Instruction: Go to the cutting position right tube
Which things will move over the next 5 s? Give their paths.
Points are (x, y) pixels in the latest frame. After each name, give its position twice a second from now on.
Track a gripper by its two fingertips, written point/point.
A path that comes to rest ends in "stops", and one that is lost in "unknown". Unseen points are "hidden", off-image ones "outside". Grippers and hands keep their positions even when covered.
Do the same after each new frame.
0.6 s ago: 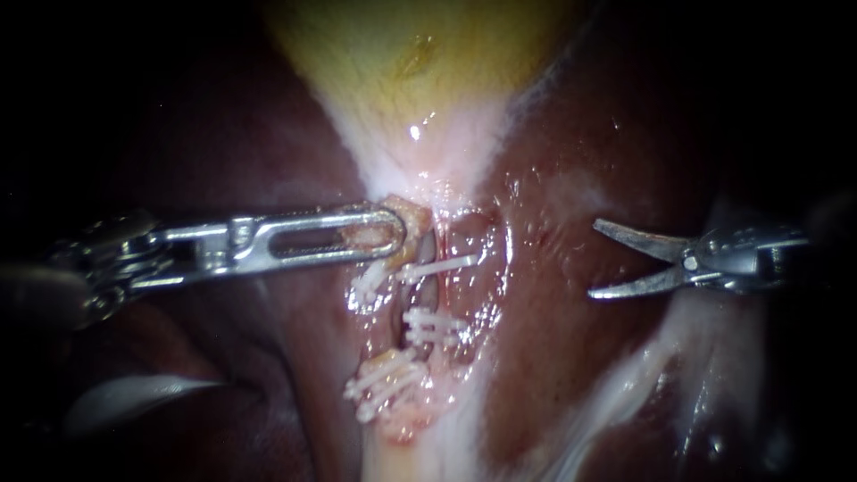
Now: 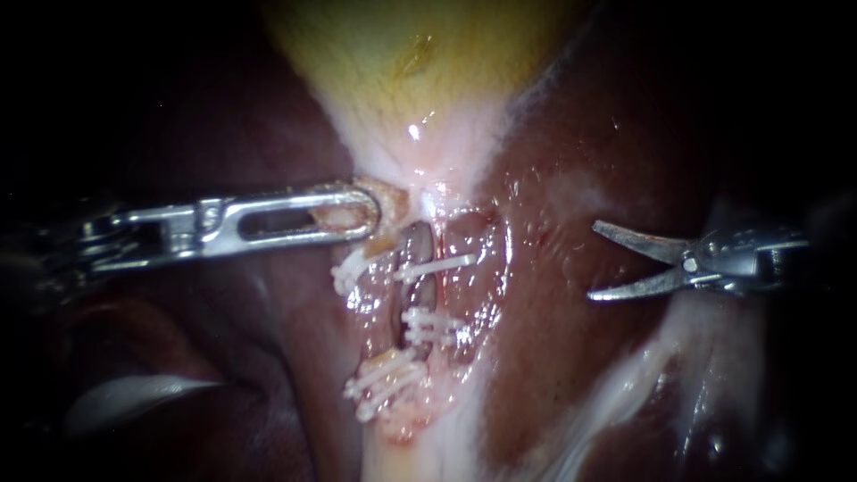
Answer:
tan duct stump with white clip: (364, 225) (354, 217) (343, 209) stops
thin red tube with white clips: (439, 280) (437, 279) (435, 279) (434, 279) (434, 280) (432, 280) (429, 281) (428, 281) (433, 283) (428, 284) (420, 285)
left gripper: (379, 210)/(375, 217) (364, 201)/(360, 208) (350, 192)/(346, 199) stops
right gripper: (593, 225)/(588, 296) (580, 231)/(573, 302) (566, 237)/(559, 308) (535, 251)/(523, 316) (490, 271)/(473, 325) (461, 272)/(441, 316) (435, 274)/(416, 309) (413, 277)/(396, 304) (410, 281)/(396, 314) (391, 287)/(396, 323) (372, 296)/(388, 335)

